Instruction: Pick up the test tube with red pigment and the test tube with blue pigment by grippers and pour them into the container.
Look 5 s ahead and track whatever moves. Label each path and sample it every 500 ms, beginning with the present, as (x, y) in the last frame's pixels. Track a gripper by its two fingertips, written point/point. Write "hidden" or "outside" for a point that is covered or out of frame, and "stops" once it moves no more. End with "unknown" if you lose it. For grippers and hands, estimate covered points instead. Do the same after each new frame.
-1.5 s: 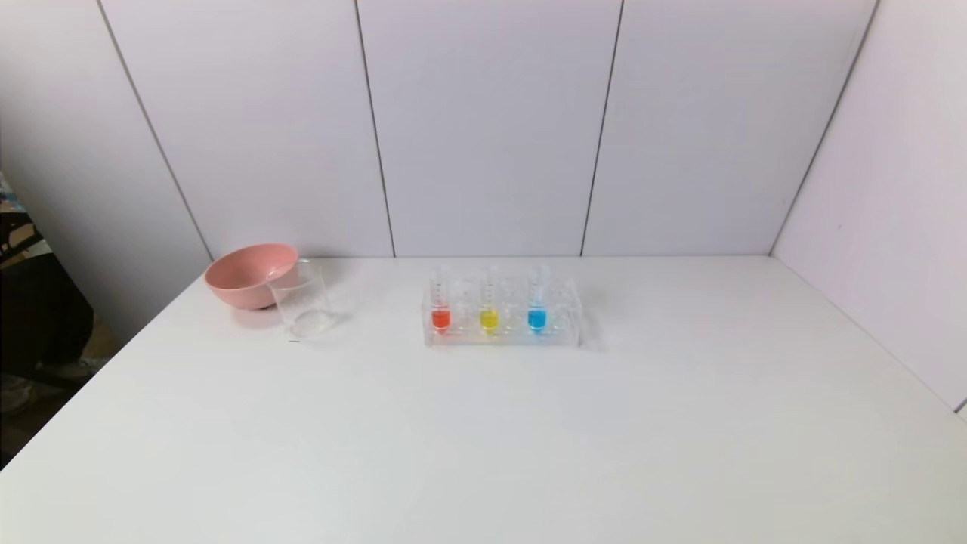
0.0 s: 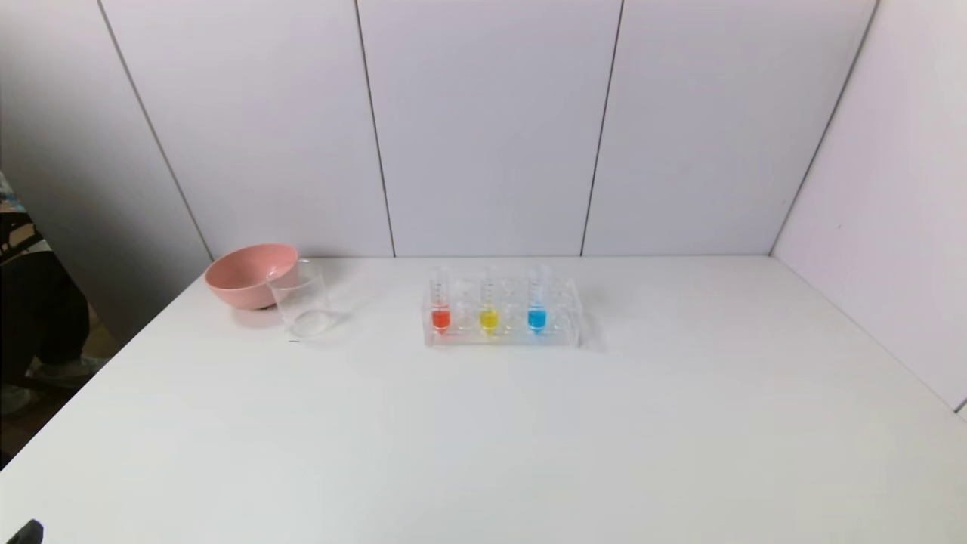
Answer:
robot's left gripper: outside/(24, 525) (63, 371)/(162, 373) (261, 309)/(316, 331) (368, 307)/(428, 328) (402, 294)/(469, 296) (405, 296)/(469, 298) (402, 281)/(462, 282) (408, 280)/(467, 282) (430, 282)/(460, 283) (437, 282)/(452, 283) (435, 259)/(450, 260)

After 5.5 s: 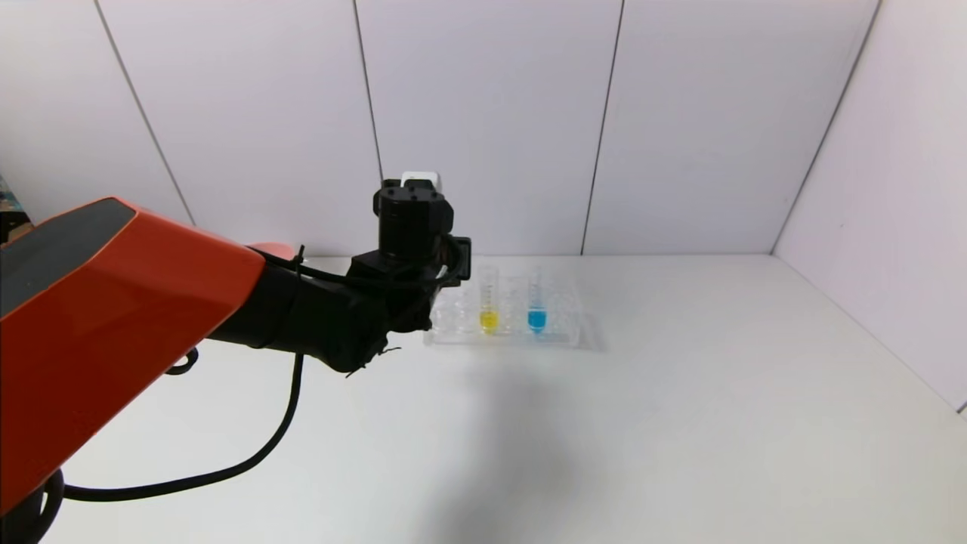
test tube with red pigment: hidden (428, 267) (334, 296) (196, 297) (174, 246) (199, 269) (216, 284) (225, 286) (226, 278) (228, 270) (228, 268)
robot's left gripper: (431, 238)/(447, 238) (424, 240)/(441, 242) (344, 276)/(359, 281) (208, 277)/(221, 285) (185, 226)/(197, 232) (211, 231)/(218, 239) (234, 284)/(237, 295) (242, 276)/(245, 289) (243, 264)/(245, 277) stops

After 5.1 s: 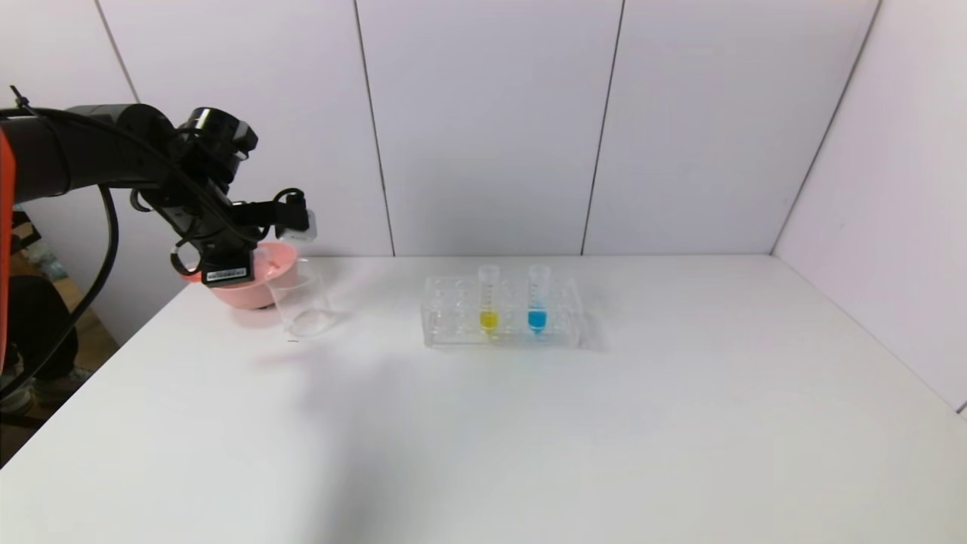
test tube with red pigment: (228, 267) (228, 262) (219, 249) (212, 244) (225, 245) (249, 247) (253, 228) (218, 220) (175, 215) (196, 223) (210, 227)
robot's left gripper: (248, 259)/(249, 274) (243, 253)/(244, 267) (233, 247)/(234, 262) (228, 241)/(227, 256) (238, 237)/(238, 252) (269, 240)/(278, 252) (257, 209)/(273, 214) (215, 203)/(234, 203) (173, 192)/(193, 189) (187, 185)/(204, 182) (199, 193)/(215, 190)

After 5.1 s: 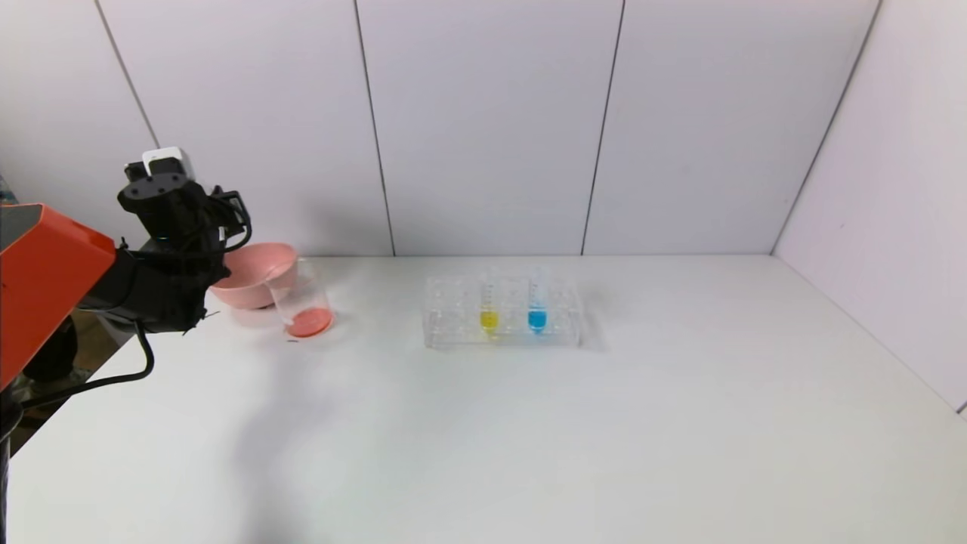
test tube with red pigment: (213, 228) (236, 251) (260, 274) hidden hidden (263, 277) stops
robot's left gripper: (198, 194)/(215, 191) (181, 198)/(231, 187) (170, 197)/(239, 184) (225, 206)/(298, 195) (334, 253)/(416, 242) (431, 287)/(512, 277) (505, 336)/(587, 338) (514, 332)/(592, 334) (504, 293)/(571, 293) (498, 287)/(560, 286) (495, 287)/(557, 285)

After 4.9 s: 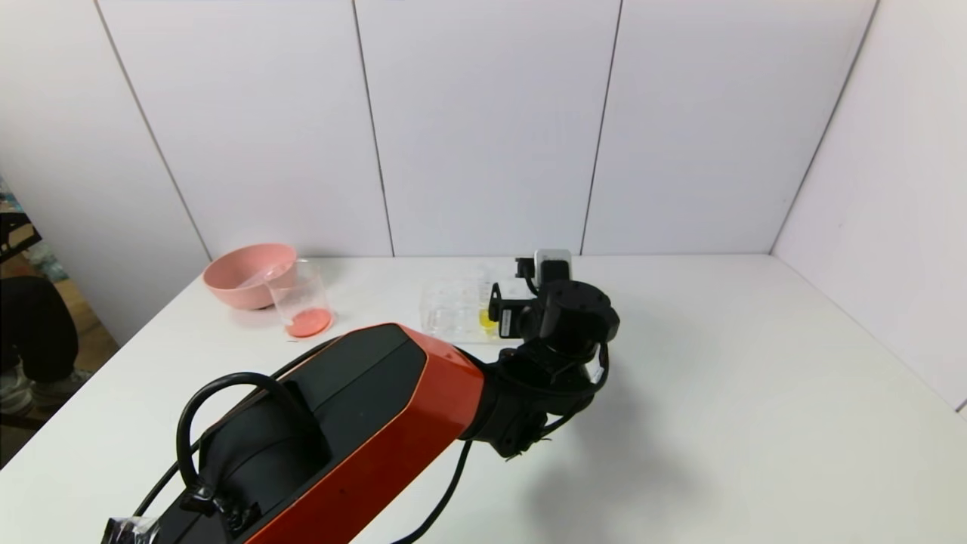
robot's left gripper: (495, 287)/(557, 285) (497, 286)/(558, 285) (503, 283)/(563, 281) (508, 281)/(567, 278) (511, 283)/(567, 281) (530, 284)/(547, 283) (531, 283)/(546, 282) (533, 256)/(549, 256) (533, 229)/(550, 229) (529, 216)/(547, 215) (510, 229)/(530, 231)

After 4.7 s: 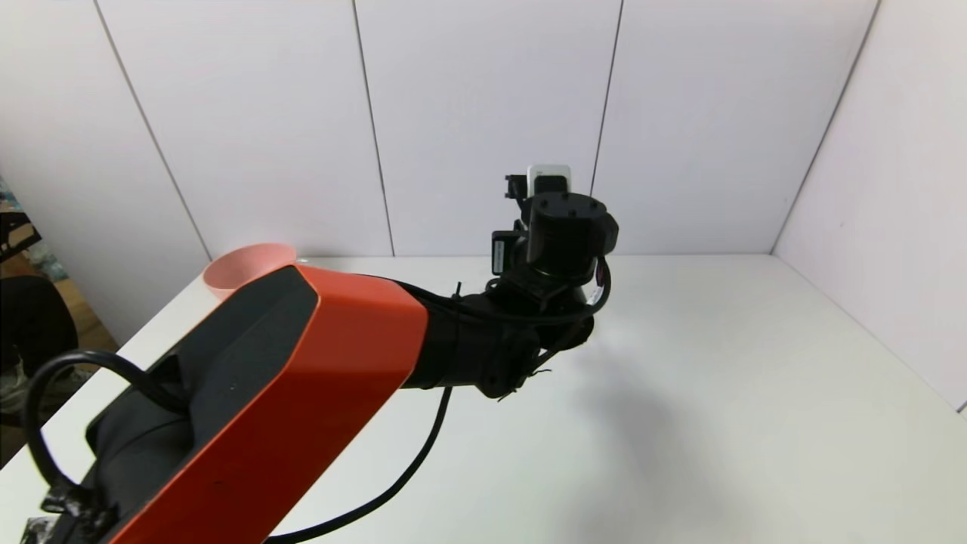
test tube with blue pigment: hidden hidden (352, 254) (237, 260) (169, 255) (188, 234) (226, 238) (257, 245) (258, 261) (238, 263) (233, 270)
robot's left gripper: (524, 225)/(542, 225) (486, 224)/(506, 226) (345, 231)/(365, 233) (198, 239)/(214, 242) (185, 232)/(196, 236) (204, 204)/(212, 208) (253, 202)/(260, 207) (277, 238)/(283, 245) (274, 254)/(279, 265) (255, 255)/(259, 268) (251, 264)/(254, 278)

